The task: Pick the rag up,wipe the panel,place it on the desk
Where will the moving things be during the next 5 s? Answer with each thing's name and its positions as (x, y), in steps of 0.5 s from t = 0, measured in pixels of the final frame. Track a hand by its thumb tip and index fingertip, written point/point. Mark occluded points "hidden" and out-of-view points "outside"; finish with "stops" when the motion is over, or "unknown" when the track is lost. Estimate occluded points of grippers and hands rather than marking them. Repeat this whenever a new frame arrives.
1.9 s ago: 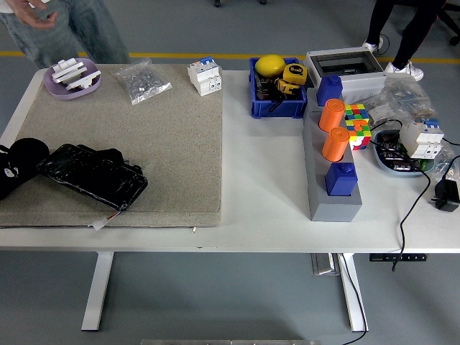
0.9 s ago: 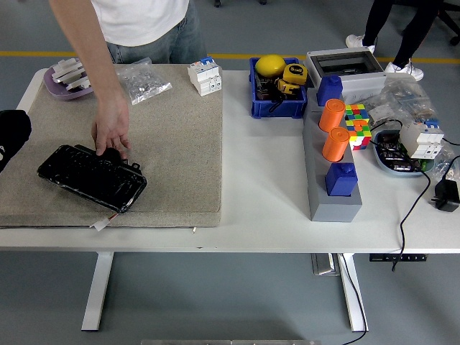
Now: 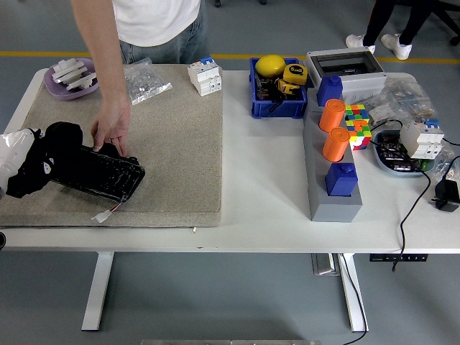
black cloth rag: (45, 160) (87, 175) (125, 191) (113, 184) (86, 176) (52, 167) (32, 161) (39, 163) (77, 172) (115, 186) (124, 188)
left hand (white robot hand): (47, 157)/(45, 141) (89, 171)/(89, 154) (129, 186)/(133, 169) (116, 179)/(117, 163) (89, 172)/(88, 154) (55, 164)/(52, 147) (35, 158)/(31, 141) (43, 159)/(40, 142) (80, 169)/(80, 151) (118, 182)/(121, 163) (128, 183)/(131, 166)

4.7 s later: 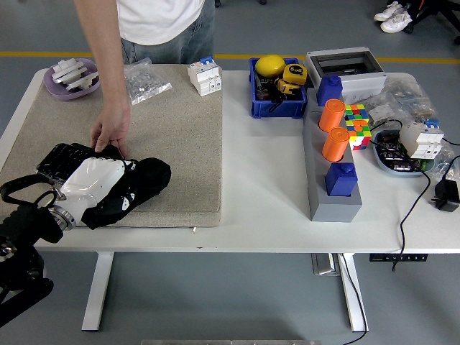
black cloth rag: (128, 191) (122, 185) (95, 177) (65, 170) (39, 163) (30, 160) (48, 165) (83, 175) (110, 183) (118, 184) (98, 177)
left hand (white robot hand): (132, 187)/(136, 169) (126, 180)/(127, 164) (99, 173)/(98, 156) (68, 166)/(66, 149) (42, 160)/(38, 143) (33, 157)/(29, 140) (51, 161)/(47, 144) (86, 171)/(84, 153) (114, 178)/(113, 160) (121, 179)/(121, 162) (101, 173)/(101, 155)

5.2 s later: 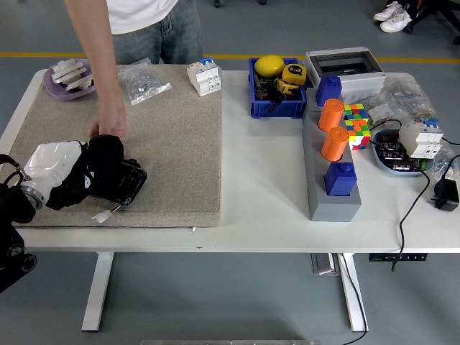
black cloth rag: (85, 172) (47, 165) (19, 158) (12, 155) (16, 163) (17, 166) stops
left hand (white robot hand): (88, 168)/(88, 151) (49, 161)/(46, 145) (18, 158)/(14, 142) (7, 158)/(3, 142) (13, 164)/(9, 148) (16, 167)/(12, 151) (13, 165)/(17, 144) (9, 162)/(15, 134) (19, 154)/(9, 110) (17, 146)/(1, 103) (16, 147)/(0, 105)
hand (human hand) on the right: (96, 151)/(123, 157) (95, 149)/(121, 157) (105, 95)/(126, 103) (121, 14)/(132, 24) outside outside outside outside outside outside outside

